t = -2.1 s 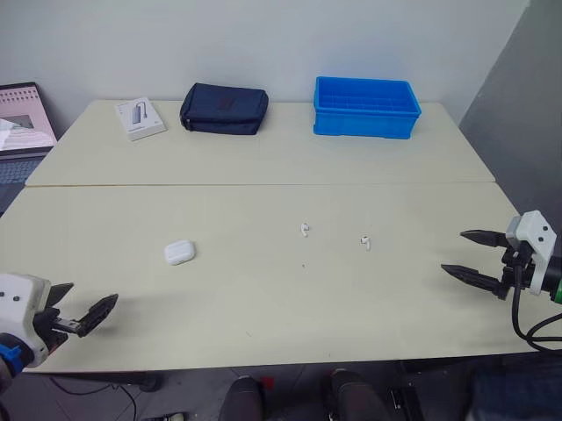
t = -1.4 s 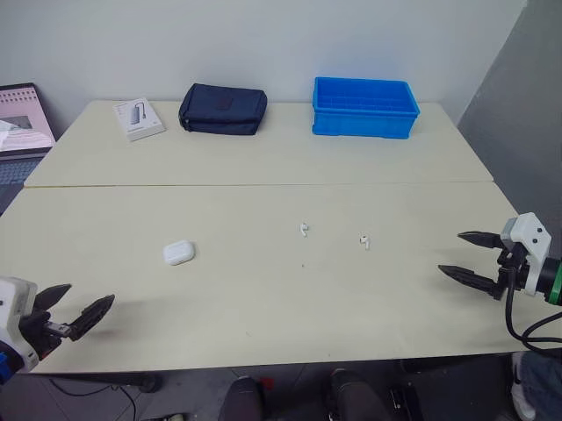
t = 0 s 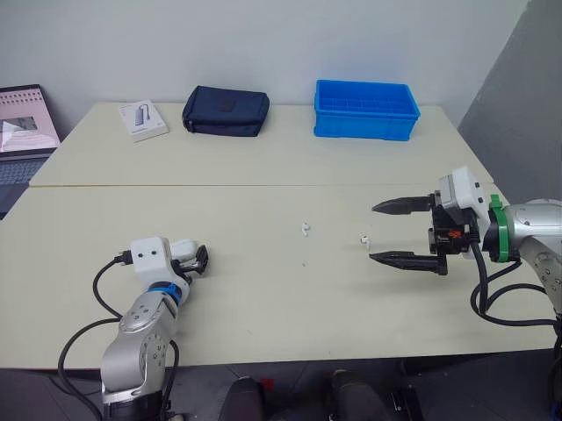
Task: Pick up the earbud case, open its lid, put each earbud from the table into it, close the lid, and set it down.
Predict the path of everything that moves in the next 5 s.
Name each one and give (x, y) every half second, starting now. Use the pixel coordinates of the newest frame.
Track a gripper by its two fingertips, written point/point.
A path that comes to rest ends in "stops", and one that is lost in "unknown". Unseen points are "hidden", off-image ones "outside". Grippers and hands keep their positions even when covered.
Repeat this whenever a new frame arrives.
white earbud case: (180, 253) (223, 257) (266, 261) (295, 263) (314, 264) (312, 263) (321, 255) (331, 275) (328, 278) (328, 278) (321, 277)
left gripper: (169, 250)/(204, 246) (217, 248)/(244, 258) (266, 247)/(284, 269) (297, 246)/(306, 278) (319, 244)/(321, 285) (317, 238)/(327, 286) (291, 259)/(301, 296) (304, 257)/(314, 297) (318, 256)/(324, 292) (321, 268)/(325, 287) (316, 271)/(321, 286)
right gripper: (371, 209)/(369, 255) (369, 214)/(363, 257) (366, 220)/(357, 258) (337, 243)/(329, 271) (309, 266)/(302, 282) (310, 267)/(303, 278) (320, 256)/(315, 268) (335, 267)/(332, 286) (330, 269)/(327, 289) (331, 270)/(327, 289) (346, 249)/(345, 284)

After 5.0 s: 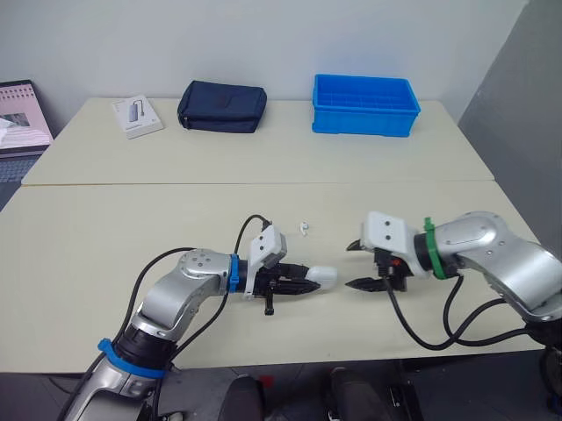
white earbud case: (321, 277) (321, 275) (320, 277) (284, 258) (225, 225) (212, 218) (217, 218) (221, 218) (225, 220) (226, 226) (226, 229)
white earbud: (304, 229) (304, 229) (304, 229) (304, 229) (304, 229) (304, 229) hidden hidden (314, 258) (368, 303) (396, 317)
left gripper: (316, 271)/(321, 286) (315, 272)/(321, 285) (314, 275)/(320, 290) (279, 260)/(287, 271) (222, 230)/(234, 235) (209, 225)/(222, 228) (213, 225)/(226, 228) (218, 225)/(230, 229) (221, 226)/(234, 230) (222, 232)/(235, 236) (223, 235)/(236, 239)
right gripper: (346, 249)/(345, 284) (327, 247)/(326, 285) (325, 235)/(322, 273) (371, 236)/(361, 272) (447, 245)/(426, 280) (418, 233)/(398, 270) (329, 220)/(314, 232) (304, 222)/(297, 226) (309, 247)/(305, 255) (359, 297)/(363, 311) (384, 304)/(393, 325)

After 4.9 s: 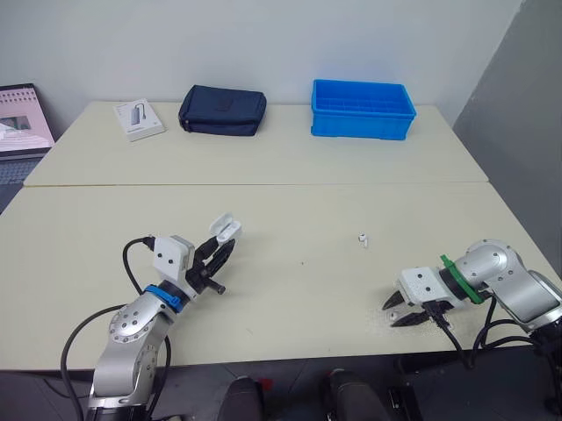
white earbud case: (226, 229) (229, 232) (234, 234) (235, 233) (236, 232) (253, 219) (255, 217) (258, 216) stops
white earbud: (395, 317) (399, 318) (399, 318) (378, 292) (358, 266) (265, 203) (256, 213) (250, 218) (252, 221) stops
left gripper: (222, 234)/(235, 239) (225, 237)/(238, 242) (228, 239)/(241, 244) (230, 239)/(243, 243) (232, 238)/(245, 243) (249, 225)/(262, 231) (251, 225)/(264, 230) stops
right gripper: (382, 309)/(391, 326) (390, 283)/(402, 318) (398, 303)/(399, 329) (377, 281)/(377, 300) (357, 260)/(355, 272) (266, 198)/(260, 206) (257, 209)/(250, 218) (252, 214)/(244, 223) (255, 216)/(246, 225) (256, 220)/(243, 230) (271, 208)/(241, 238)

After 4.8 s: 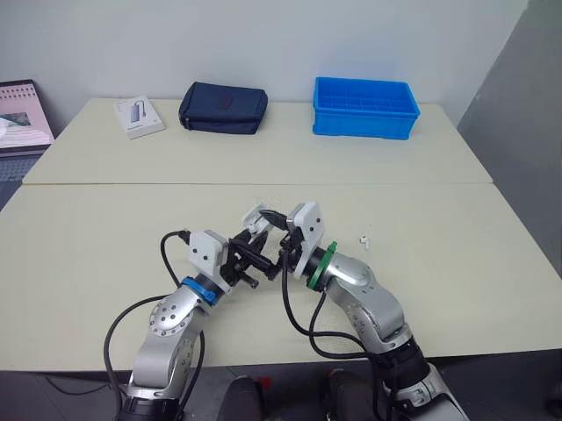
right gripper: (259, 211)/(229, 240) (288, 202)/(260, 233) (284, 190)/(255, 228) (282, 188)/(254, 227) (282, 191)/(257, 228) (287, 192)/(262, 229) (290, 190)/(266, 228) (353, 185)/(328, 221) (464, 254)/(436, 285) (423, 237)/(395, 265) (370, 239)/(352, 244)

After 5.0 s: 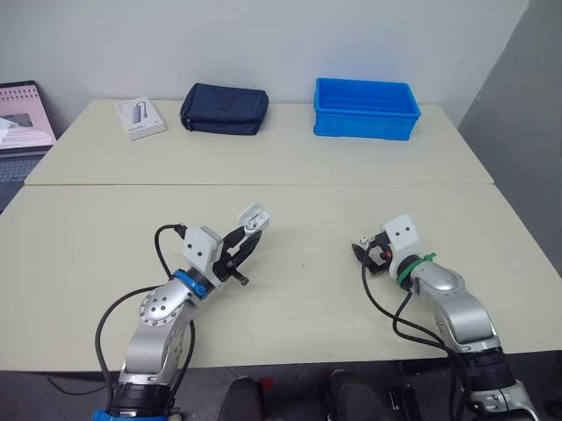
white earbud case: (254, 219) (257, 223) (260, 225) (265, 225) (266, 228) (269, 232) (270, 233) (273, 228) (280, 216) (279, 223) (277, 229)
white earbud: (251, 225) (254, 228) (257, 230) (262, 230) (263, 233) (266, 237) (267, 239) (269, 234) (276, 221) (274, 228) (273, 235)
white earbud: (365, 242) (371, 251) (378, 265) (391, 294) (393, 294) (393, 294) hidden hidden (299, 188) (344, 243) (389, 299)
left gripper: (249, 225)/(262, 231) (252, 227)/(264, 234) (255, 229)/(267, 236) (259, 228)/(271, 236) (260, 231)/(272, 239) (262, 235)/(275, 243) (263, 238)/(276, 246) (266, 233)/(279, 241) (272, 220)/(286, 228) (271, 227)/(285, 235) (269, 234)/(283, 242)
right gripper: (370, 239)/(352, 244) (371, 247)/(360, 254) (374, 261)/(370, 270) (383, 285)/(382, 301) (395, 273)/(392, 302) (393, 273)/(388, 300) (381, 275)/(377, 294) (352, 250)/(349, 260) (299, 182)/(292, 189) (339, 238)/(337, 247) (380, 293)/(383, 304)

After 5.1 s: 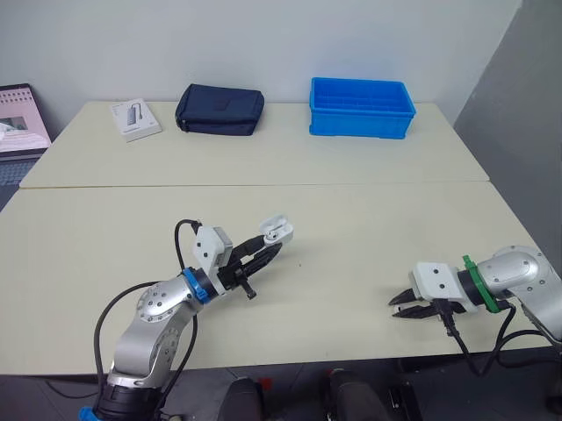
white earbud case: (277, 231) (277, 233) (276, 239) (279, 243) (279, 243) (278, 243) (280, 243) (288, 218) stops
white earbud: (272, 236) (273, 239) (271, 244) (276, 248) (275, 248) (275, 248) (277, 248) (284, 224) stops
white earbud: (398, 310) (399, 317) (401, 318) (401, 318) hidden hidden hidden (301, 189) (299, 197) (298, 206) (298, 214)
left gripper: (269, 235)/(283, 243) (270, 238)/(283, 246) (268, 243)/(281, 251) (272, 247)/(285, 255) (272, 247)/(285, 255) (271, 247)/(284, 255) (273, 247)/(286, 255) (280, 223)/(294, 231) stops
right gripper: (388, 304)/(392, 316) (388, 312)/(393, 323) (388, 288)/(394, 315) (403, 296)/(411, 326) (399, 303)/(406, 328) (399, 313)/(402, 325) (380, 286)/(380, 295) (300, 182)/(294, 193) (300, 190)/(293, 200) (299, 198)/(292, 208) (305, 199)/(290, 222)

